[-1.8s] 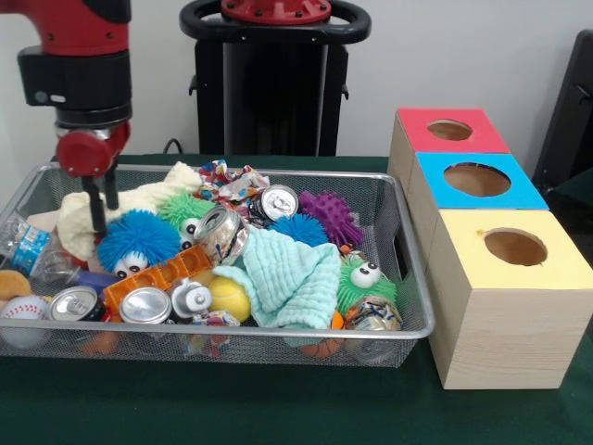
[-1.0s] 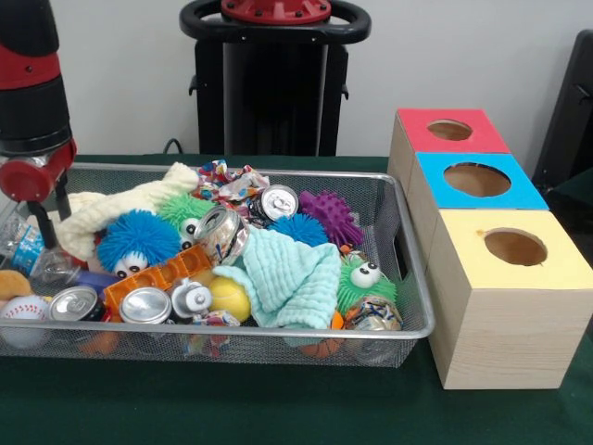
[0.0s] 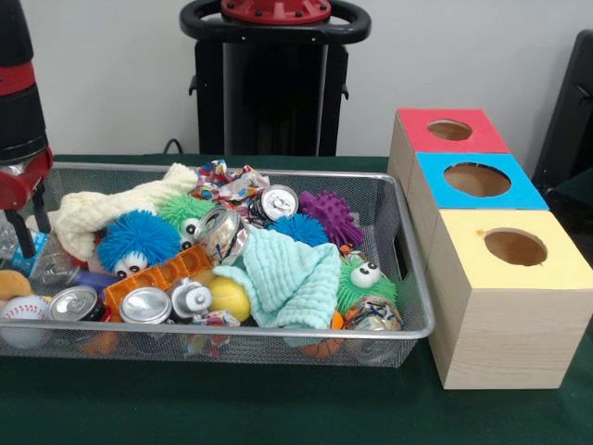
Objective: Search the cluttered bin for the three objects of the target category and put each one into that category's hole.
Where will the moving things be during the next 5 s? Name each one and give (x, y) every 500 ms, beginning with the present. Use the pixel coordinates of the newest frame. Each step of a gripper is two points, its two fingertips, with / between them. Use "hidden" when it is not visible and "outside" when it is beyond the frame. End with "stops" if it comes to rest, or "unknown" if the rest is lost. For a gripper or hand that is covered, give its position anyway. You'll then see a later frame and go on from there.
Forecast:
clear plastic bottle with blue label: (36, 256) (36, 256) (37, 259) (38, 262) (34, 254) (17, 226) (9, 194) (58, 168) (130, 136) (206, 121) (260, 131)
gripper: (49, 237)/(39, 255) (41, 245)/(31, 264) (42, 251)/(33, 267) (44, 261)/(43, 262) (44, 255)/(44, 256) (20, 224)/(19, 226) (3, 190)/(2, 191) (59, 162)/(59, 163) (129, 128)/(129, 129) (210, 108)/(210, 109) (269, 123)/(269, 124)

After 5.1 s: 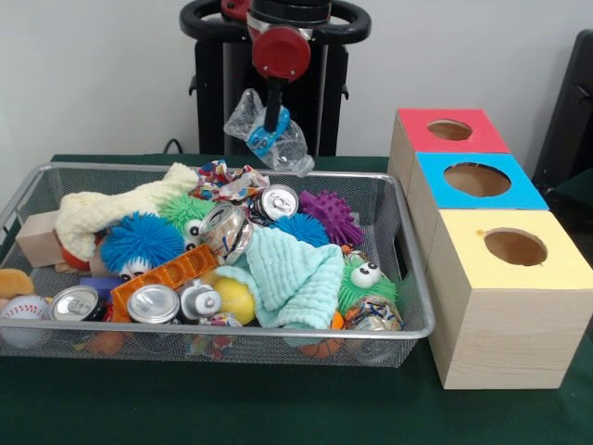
clear plastic bottle with blue label: (270, 133) (299, 124) (332, 110) (363, 109) (380, 109) (407, 98) (427, 95) (423, 101) (411, 103) (418, 109) (439, 123)
gripper: (276, 125)/(276, 126) (304, 118)/(304, 119) (338, 99)/(338, 99) (373, 100)/(373, 101) (384, 101)/(383, 102) (415, 86)/(415, 87) (434, 85)/(434, 86) (431, 92)/(431, 93) (416, 95)/(416, 96) (421, 98)/(421, 99) (447, 113)/(447, 114)

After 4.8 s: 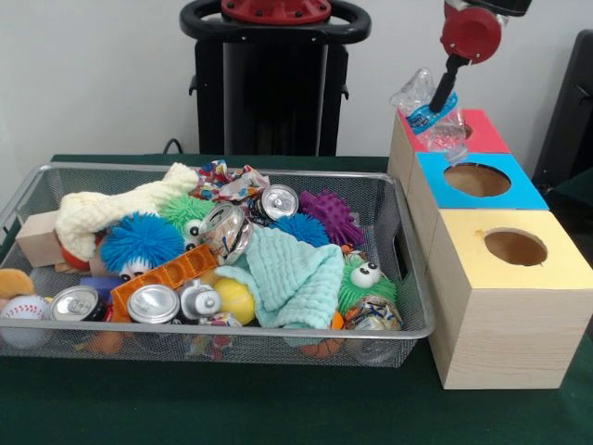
clear plastic bottle with blue label: (432, 116) (456, 138) (463, 157) (469, 173) (474, 180) (475, 182) (474, 184) (473, 185) (477, 187) stops
gripper: (436, 106)/(436, 107) (459, 127)/(458, 128) (466, 153)/(466, 154) (473, 168)/(473, 168) (478, 177)/(478, 178) (478, 182)/(478, 183) (478, 180)/(476, 190) (478, 184)/(476, 197) (485, 177)/(482, 188) (519, 145)/(517, 153) (516, 116)/(511, 122)

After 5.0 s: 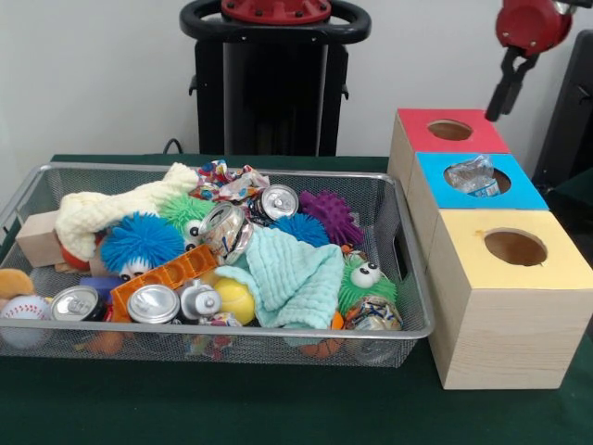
gripper: (499, 111)/(491, 117) (461, 116)/(449, 123) (465, 126)/(456, 133) (457, 131)/(457, 131) (446, 134)/(446, 134) (436, 154)/(436, 154) (450, 163)/(450, 163) (470, 158)/(470, 158) (470, 162)/(470, 162) (465, 167)/(465, 167) (456, 173)/(456, 173)

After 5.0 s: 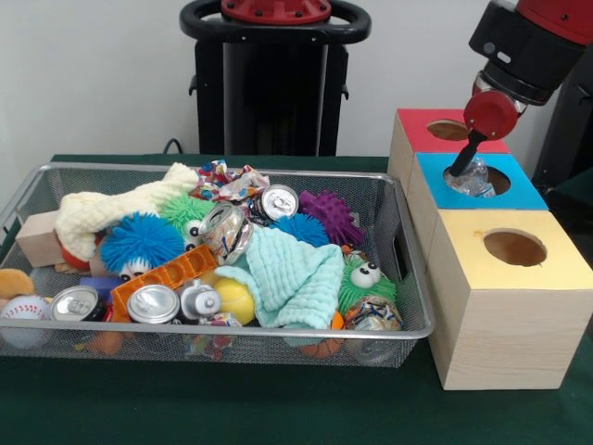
gripper: (456, 173)/(456, 173) (456, 174)/(456, 174) (460, 176)/(460, 176) (464, 180)/(464, 180) (473, 185)/(473, 185) (473, 186)/(473, 186) (474, 187)/(474, 187) (475, 188)/(475, 188) (474, 188)/(474, 188) (474, 187)/(474, 187) (476, 180)/(476, 180)

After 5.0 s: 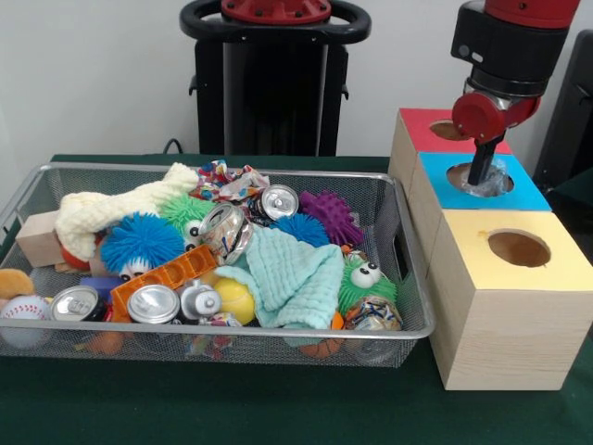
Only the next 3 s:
gripper: (476, 182)/(476, 182) (480, 165)/(480, 165) (469, 138)/(469, 138) (431, 143)/(431, 143) (396, 153)/(396, 153) (367, 150)/(367, 150) (335, 142)/(335, 142)

